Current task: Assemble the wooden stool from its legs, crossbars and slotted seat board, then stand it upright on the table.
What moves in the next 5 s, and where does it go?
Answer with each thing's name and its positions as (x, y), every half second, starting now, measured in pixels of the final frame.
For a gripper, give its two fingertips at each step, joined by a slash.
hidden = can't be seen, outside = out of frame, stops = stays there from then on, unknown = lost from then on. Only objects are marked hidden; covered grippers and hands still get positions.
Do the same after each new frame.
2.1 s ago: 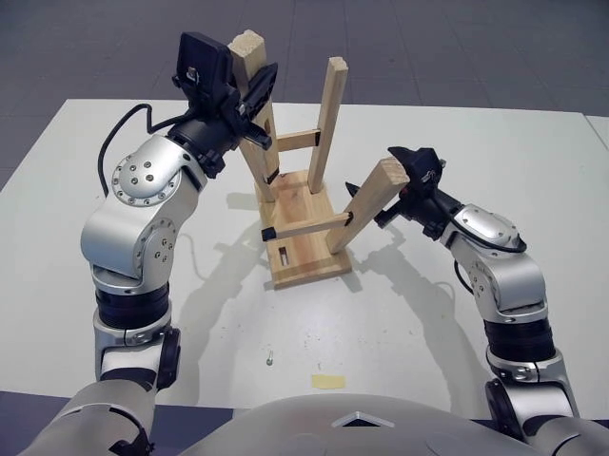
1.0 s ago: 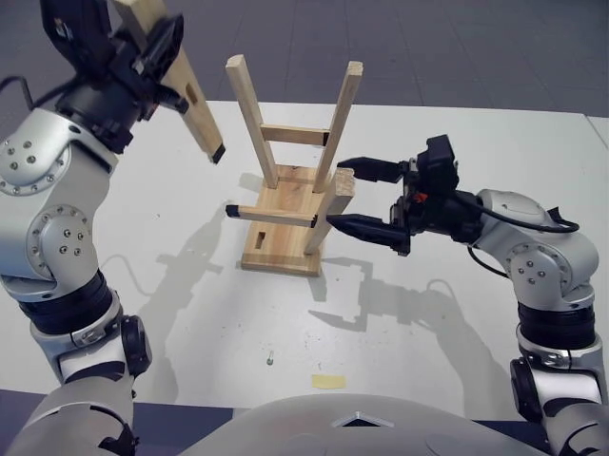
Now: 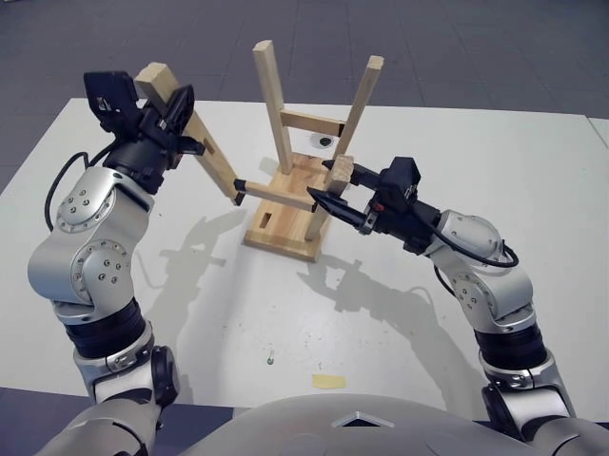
wooden stool assembly: (306, 166) (321, 157) (326, 154) (326, 154) (326, 154) (325, 154) (322, 153) (318, 152) stops
wooden stool leg: (195, 136) (229, 142) (245, 143) (245, 137) (243, 129) (246, 141) (244, 142) (242, 143) (240, 144) (241, 148) (243, 152)
left gripper: (164, 90)/(191, 85) (198, 98)/(225, 94) (217, 96)/(242, 92) (216, 87)/(242, 83) (209, 77)/(237, 72) (219, 93)/(245, 88) (217, 96)/(242, 92) (214, 98)/(240, 95) (212, 101)/(238, 98) (214, 106)/(239, 104) (215, 112)/(241, 109)
right gripper: (306, 188)/(323, 162) (316, 174)/(335, 150) (320, 168)/(340, 145) (320, 167)/(339, 145) (320, 167)/(339, 145) (317, 167)/(336, 145) (314, 164)/(333, 143) (311, 161)/(330, 140) stops

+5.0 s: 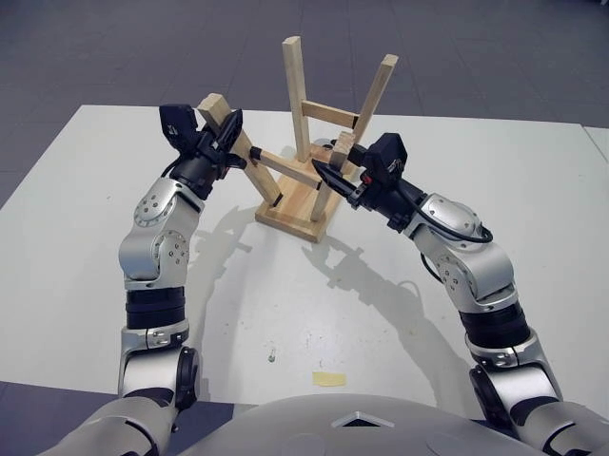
wooden stool assembly: (316, 154) (318, 153) (326, 147) (346, 169) (355, 175) (350, 178) (357, 178) (349, 170) (346, 168) (339, 162) (331, 155)
wooden stool leg: (243, 152) (253, 149) (260, 142) (280, 154) (286, 160) (284, 165) (293, 167) (286, 159) (284, 157) (282, 161) (281, 165)
left gripper: (215, 112)/(241, 109) (230, 108)/(256, 106) (239, 100)/(265, 98) (264, 112)/(290, 116) (272, 117)/(297, 123) (267, 122)/(293, 126) (278, 126)/(303, 131) (264, 94)/(294, 102) (255, 0)/(301, 0) (227, 35)/(276, 29) (200, 71)/(251, 58)
right gripper: (311, 160)/(330, 141) (322, 171)/(350, 150) (402, 11)/(409, 40) (345, 101)/(364, 79) (300, 163)/(319, 132) (289, 172)/(311, 143) (328, 138)/(349, 126) (411, 37)/(419, 58) (425, 1)/(430, 28) (427, 41)/(457, 52) (429, 81)/(483, 77)

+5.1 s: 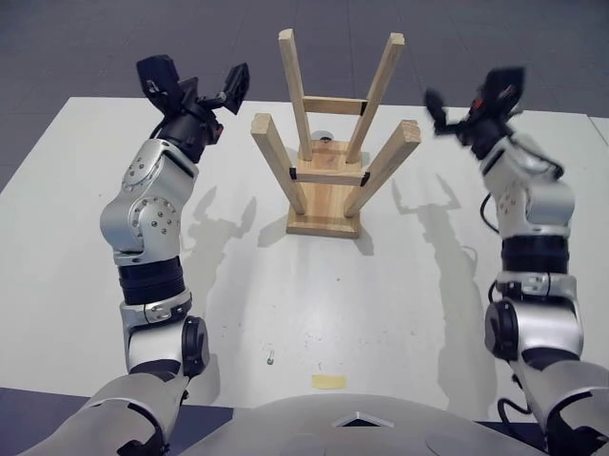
wooden stool assembly: (329, 154) (283, 162) (273, 161) (281, 160) (303, 170) (316, 171) (322, 161) (302, 160) (290, 160) (294, 170) (298, 180)
wooden stool leg: (281, 166) (208, 135) (208, 131) (216, 131) (238, 137) (259, 134) (273, 133) (262, 165) hidden hidden hidden
left gripper: (194, 78)/(245, 64) (99, 94)/(155, 81) (123, 194)/(174, 213) (210, 189)/(248, 225) (231, 198)/(262, 235) (248, 198)/(272, 230) (260, 188)/(275, 193) (233, 155)/(245, 150) (168, 94)/(207, 108) (196, 139)/(229, 161) (224, 184)/(251, 213)
right gripper: (429, 89)/(488, 82) (308, 207)/(335, 171) (341, 221)/(361, 187) (310, 222)/(324, 185) (337, 223)/(354, 196) (356, 217)/(371, 201) (367, 192)/(378, 188) (373, 159)/(379, 164) (381, 185)/(405, 160) (372, 207)/(392, 180) (364, 229)/(379, 200)

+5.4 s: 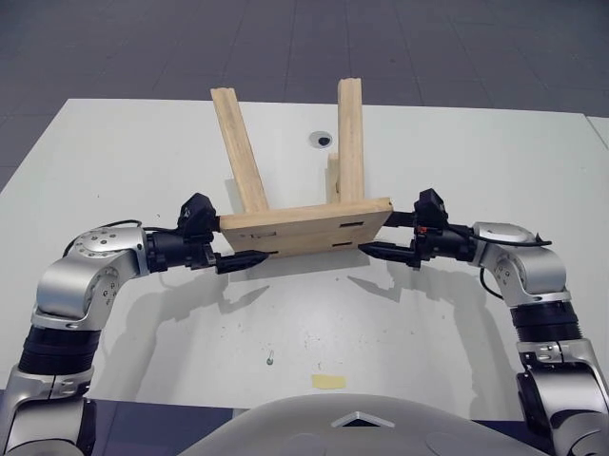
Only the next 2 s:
wooden stool assembly: (302, 188) (305, 186) (308, 152) (263, 122) (220, 119)
wooden stool leg: hidden hidden (269, 195) (257, 181) (228, 176)
left gripper: (246, 219)/(269, 255) (251, 210)/(271, 229) (261, 156)/(276, 150) (219, 110)/(228, 90) (170, 107)/(202, 92)
right gripper: (358, 246)/(368, 216) (376, 215)/(388, 198) (410, 132)/(411, 138) (426, 49)/(415, 78) (422, 32)/(411, 77)

